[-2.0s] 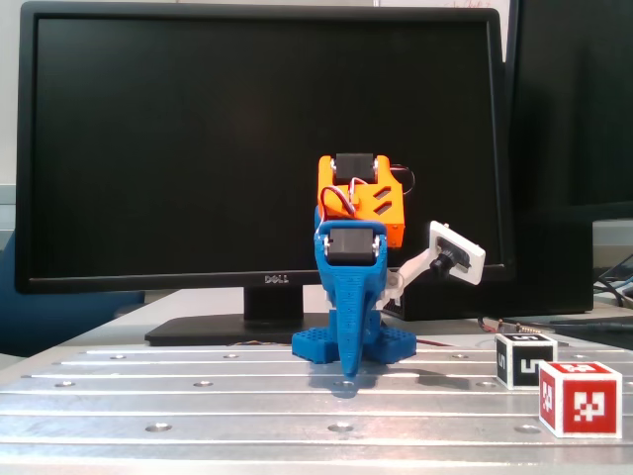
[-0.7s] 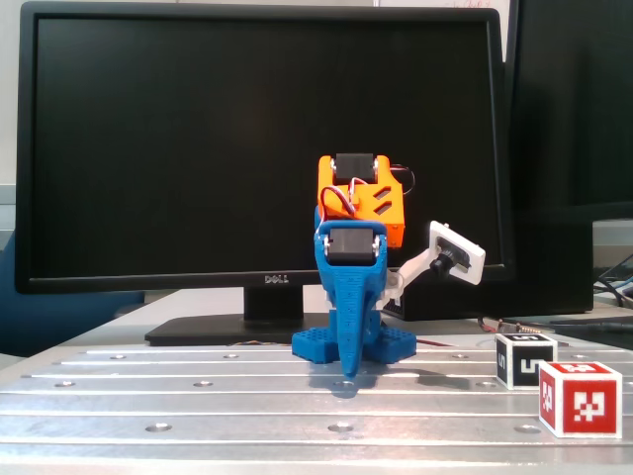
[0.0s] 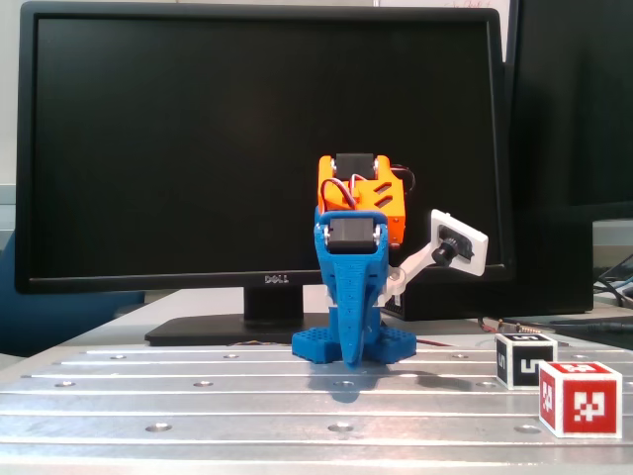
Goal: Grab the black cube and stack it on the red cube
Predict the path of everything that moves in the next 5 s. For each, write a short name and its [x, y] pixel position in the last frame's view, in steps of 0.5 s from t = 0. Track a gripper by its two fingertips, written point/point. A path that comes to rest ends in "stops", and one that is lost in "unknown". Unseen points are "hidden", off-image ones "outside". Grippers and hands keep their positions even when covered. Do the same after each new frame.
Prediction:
blue robot gripper: [352, 361]/[351, 366] [363, 342]/[364, 346] [428, 324]/[438, 322] [472, 317]/[486, 314] [511, 312]/[527, 311] [491, 324]/[575, 324] [491, 332]/[578, 333] [491, 342]/[578, 342] [491, 352]/[578, 351] [492, 361]/[576, 359] [493, 365]/[570, 361]

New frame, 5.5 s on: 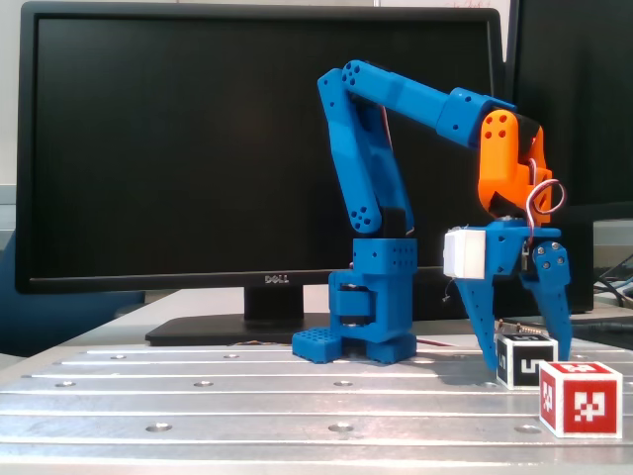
black cube with white markers: [526, 361] [526, 361] [525, 361] [522, 359] [526, 346] [534, 314] [545, 309] [557, 314] [570, 322] [579, 326] [578, 328]
blue robot gripper: [494, 369]/[564, 363] [494, 369]/[560, 363] [494, 369]/[558, 363] [494, 367]/[555, 361] [498, 354]/[559, 351] [504, 321]/[568, 316] [513, 318]/[583, 312] [523, 323]/[597, 318] [533, 331]/[611, 328] [539, 335]/[619, 333] [539, 338]/[619, 336]

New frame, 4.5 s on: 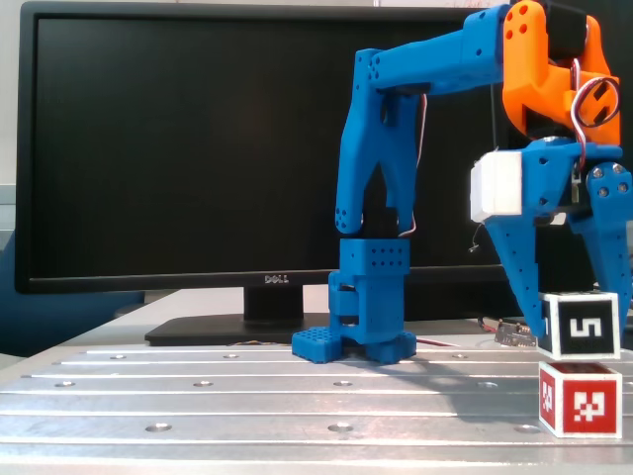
blue robot gripper: [539, 335]/[619, 333] [539, 338]/[619, 336] [537, 348]/[617, 346] [535, 326]/[622, 316] [534, 303]/[628, 286] [532, 280]/[631, 255] [485, 279]/[590, 283] [472, 292]/[499, 300] [443, 312]/[453, 317] [400, 322]/[405, 327] [357, 331]/[357, 336]

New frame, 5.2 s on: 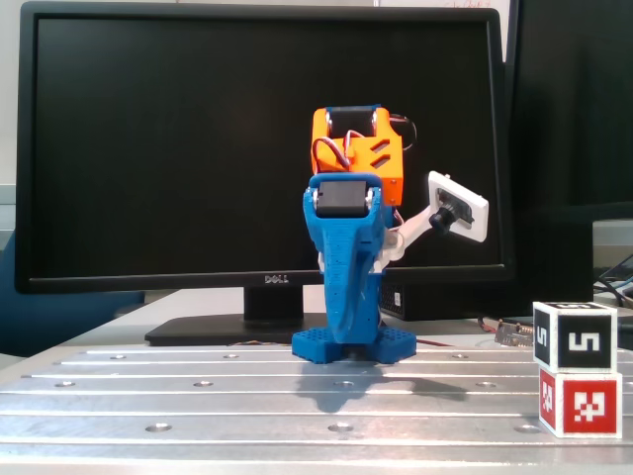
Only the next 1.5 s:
blue robot gripper: [340, 334]/[338, 340] [343, 347]/[341, 353] [337, 361]/[335, 367] [332, 366]/[330, 372]

